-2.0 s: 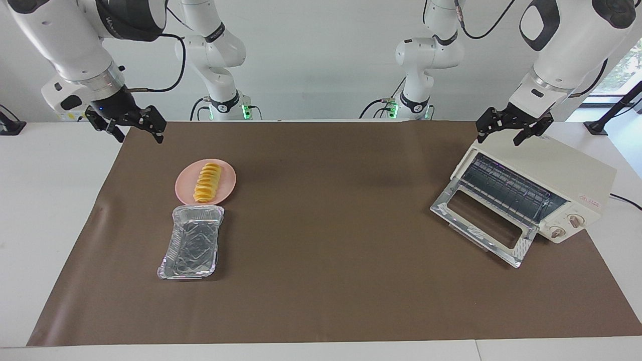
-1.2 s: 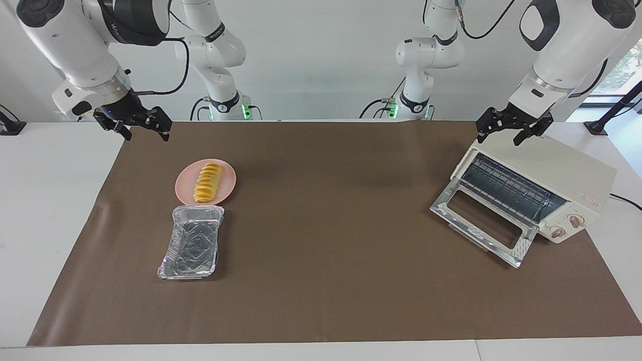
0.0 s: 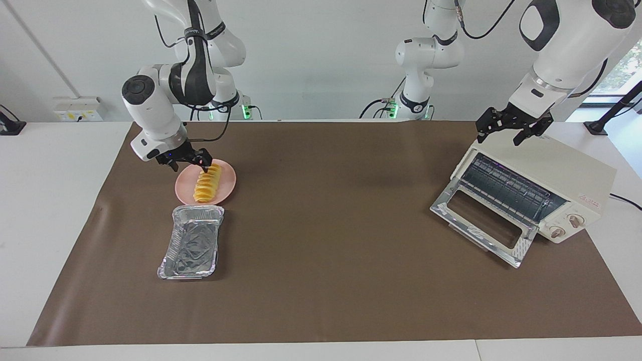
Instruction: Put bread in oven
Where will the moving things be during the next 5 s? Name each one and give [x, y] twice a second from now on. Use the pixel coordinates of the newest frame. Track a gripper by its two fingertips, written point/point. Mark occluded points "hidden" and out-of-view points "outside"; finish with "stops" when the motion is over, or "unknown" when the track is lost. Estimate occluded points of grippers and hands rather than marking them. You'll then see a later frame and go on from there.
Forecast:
yellow bread loaf: [208, 183] [208, 183] [208, 183] [208, 183] [209, 180] [204, 179] [190, 198] [186, 221] [189, 232] [188, 237] [187, 239]
robot's right gripper: [177, 170]/[205, 171] [180, 174]/[207, 176] [185, 175]/[211, 178] [192, 177]/[215, 179] [205, 176]/[212, 177] [205, 172]/[208, 172] [185, 194]/[188, 194] [185, 222]/[188, 222] [188, 227]/[191, 227] [176, 225]/[201, 225] [153, 226]/[183, 226]

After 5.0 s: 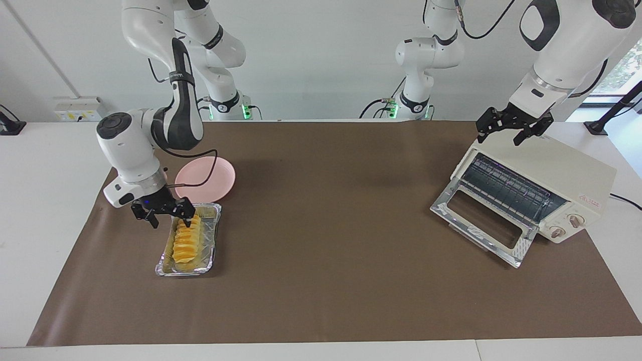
yellow bread loaf: [187, 239] [187, 239] [182, 237] [180, 239] [200, 242] [246, 240] [307, 234] [333, 237] stops
aluminium foil tray: [190, 240] [190, 240] [184, 238] [183, 240] [205, 243] [253, 241] [317, 234] [343, 237] stops
robot's right gripper: [152, 227]/[182, 226] [152, 229]/[174, 230] [161, 229]/[169, 230] [165, 230]/[165, 230] [179, 238]/[179, 238] [235, 231]/[236, 231] [306, 225]/[307, 225] [320, 234]/[321, 234] [317, 233]/[318, 233] [304, 231]/[326, 229] [261, 214]/[293, 214]

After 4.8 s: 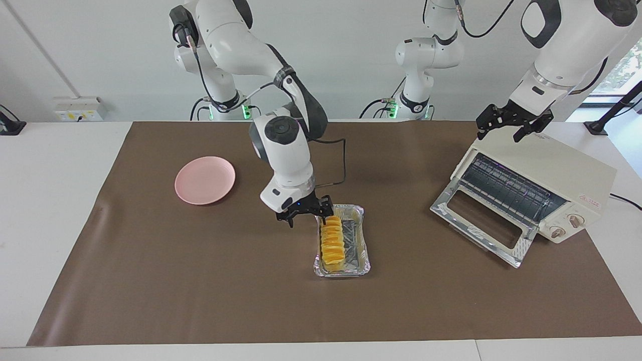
yellow bread loaf: [332, 240] [332, 240] [332, 240] [332, 240] [332, 240] [332, 240] [332, 240] [332, 240] [335, 242] [345, 240] [372, 235]
aluminium foil tray: [341, 241] [341, 241] [341, 241] [341, 241] [341, 241] [341, 241] [341, 241] [341, 241] [345, 243] [356, 239] [384, 230]
robot's left gripper: [483, 137]/[516, 138] [465, 141]/[499, 142] [382, 193]/[414, 187] [317, 223]/[345, 214] [306, 235]/[333, 226] [301, 234]/[328, 225] [301, 236]/[326, 226] [304, 235]/[319, 229] [312, 240]/[324, 234] [320, 236]/[320, 236] [365, 230]/[365, 229]
robot's right gripper: [292, 225]/[322, 223] [221, 199]/[256, 198] [160, 147]/[197, 147] [141, 141]/[175, 143] [136, 146]/[170, 148] stops

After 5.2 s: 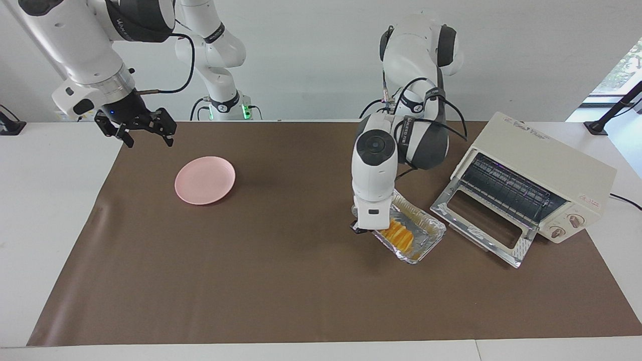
yellow bread loaf: [390, 231] [464, 216] [480, 214] [494, 209] [505, 201] [508, 195] [506, 194] stops
aluminium foil tray: [402, 226] [474, 211] [490, 208] [504, 203] [515, 195] [517, 191] stops
robot's left gripper: [392, 228]/[392, 228] [452, 224]/[452, 223] [469, 220]/[470, 219] [483, 215]/[483, 214] [494, 205]/[494, 205] [498, 201]/[498, 200] [495, 198]/[495, 197] [493, 196]/[493, 196] [488, 198]/[492, 193] [478, 205]/[496, 186] [473, 207]/[494, 187]

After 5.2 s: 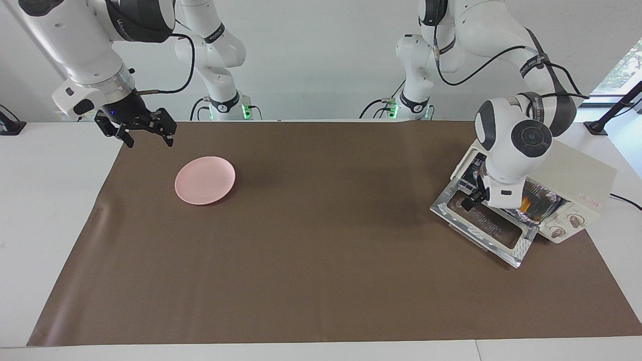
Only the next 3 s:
robot's left gripper: [469, 206]/[492, 188] [479, 176]/[506, 162] [479, 136]/[510, 128] [480, 127]/[512, 123] [480, 134]/[512, 131] stops

